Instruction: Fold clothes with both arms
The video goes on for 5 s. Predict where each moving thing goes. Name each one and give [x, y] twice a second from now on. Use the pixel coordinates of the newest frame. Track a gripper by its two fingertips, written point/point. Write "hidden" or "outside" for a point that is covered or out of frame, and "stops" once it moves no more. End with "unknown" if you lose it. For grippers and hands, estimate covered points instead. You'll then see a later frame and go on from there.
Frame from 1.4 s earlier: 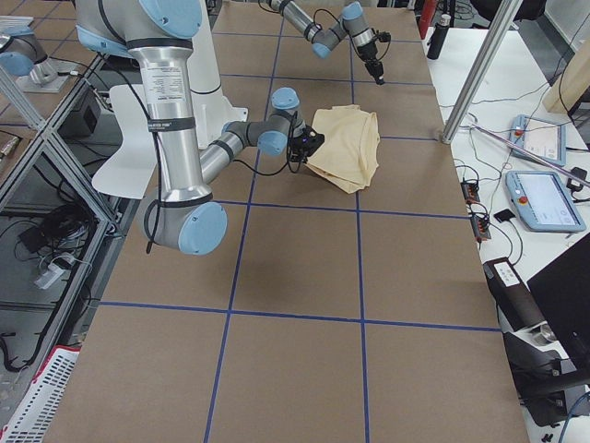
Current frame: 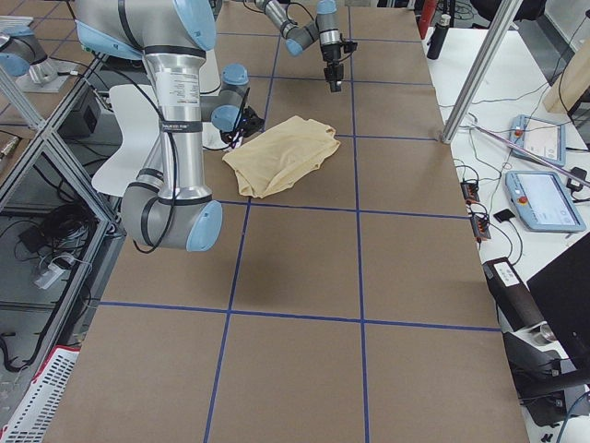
pale yellow shirt: [280, 155] [280, 155] [280, 155] [280, 155] [280, 155] [280, 155] [297, 148] [317, 139] [333, 133] stops
robot's left gripper: [327, 99]/[332, 99] [308, 113]/[312, 116] [297, 115]/[301, 118] [293, 117]/[297, 121] [294, 118]/[297, 121] [304, 115]/[304, 115] [346, 105]/[346, 105] [378, 105]/[378, 105] [383, 94]/[386, 96] [384, 89]/[386, 91] [383, 88]/[386, 90]
robot's right gripper: [261, 133]/[245, 144] [313, 131]/[295, 144] [333, 138]/[316, 152] [335, 136]/[319, 151] [335, 136]/[319, 151] [336, 136]/[319, 151] [336, 136]/[320, 151] [328, 131]/[312, 145] [305, 124]/[289, 137] [292, 130]/[274, 139] [289, 136]/[271, 143]

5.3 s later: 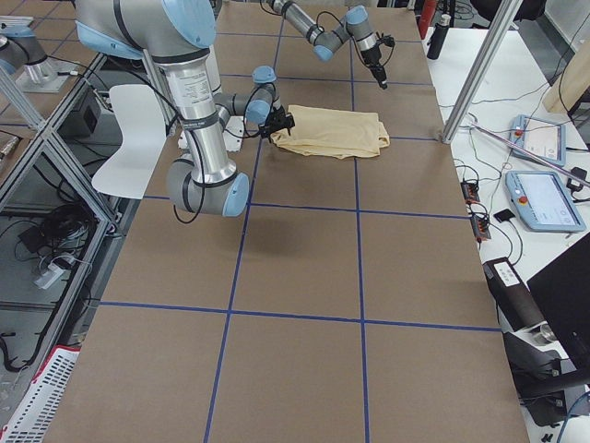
robot's left gripper: [383, 88]/[385, 89] [382, 87]/[385, 89] [382, 87]/[385, 89] [382, 86]/[384, 88] [370, 85]/[372, 86] [329, 94]/[332, 95] [294, 106]/[298, 108] [280, 112]/[285, 113] [278, 113]/[282, 115] [278, 114]/[279, 114] [272, 105]/[272, 105]
robot's right gripper: [289, 136]/[271, 143] [288, 137]/[272, 143] [288, 138]/[273, 144] [283, 141]/[282, 142] [282, 138]/[281, 138] [275, 139]/[274, 139] [274, 143]/[273, 143] [274, 142]/[273, 142] [274, 141]/[273, 141] [274, 141]/[273, 141] [274, 136]/[273, 136]

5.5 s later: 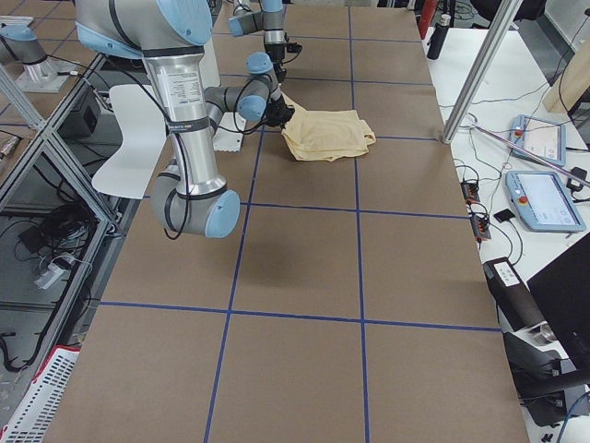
pale yellow shirt: [324, 132] [331, 133] [338, 133] [344, 134] stops
robot's left gripper: [283, 93]/[283, 93] [314, 91]/[314, 91] [343, 94]/[343, 94] [360, 100]/[361, 100] [365, 95]/[372, 96] [368, 82]/[373, 86] [361, 48]/[358, 54] [353, 16]/[346, 23] outside/[342, 6] outside/[342, 5] outside/[341, 3]
robot's right gripper: [289, 128]/[288, 129] [321, 127]/[320, 127] [345, 133]/[344, 133] [370, 138]/[368, 139] [398, 134]/[383, 144] [401, 154]/[387, 168] [398, 198]/[391, 220] [386, 247]/[389, 276] [375, 271]/[383, 302] [372, 275]/[379, 306] [370, 277]/[376, 309]

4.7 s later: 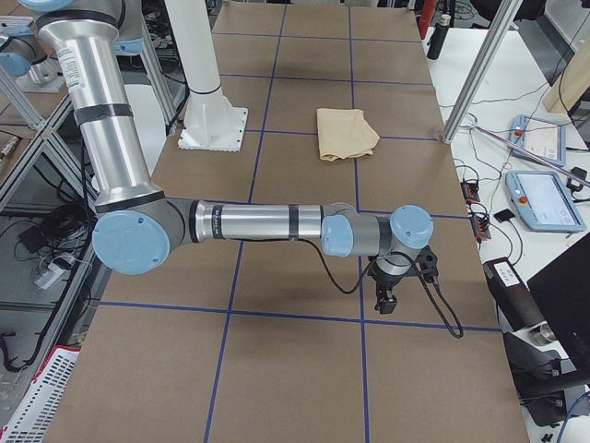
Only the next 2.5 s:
robot's right gripper: [371, 276]/[378, 308] [369, 278]/[375, 310] [368, 279]/[374, 311] [366, 283]/[372, 315] [362, 287]/[368, 319] [361, 287]/[367, 319]

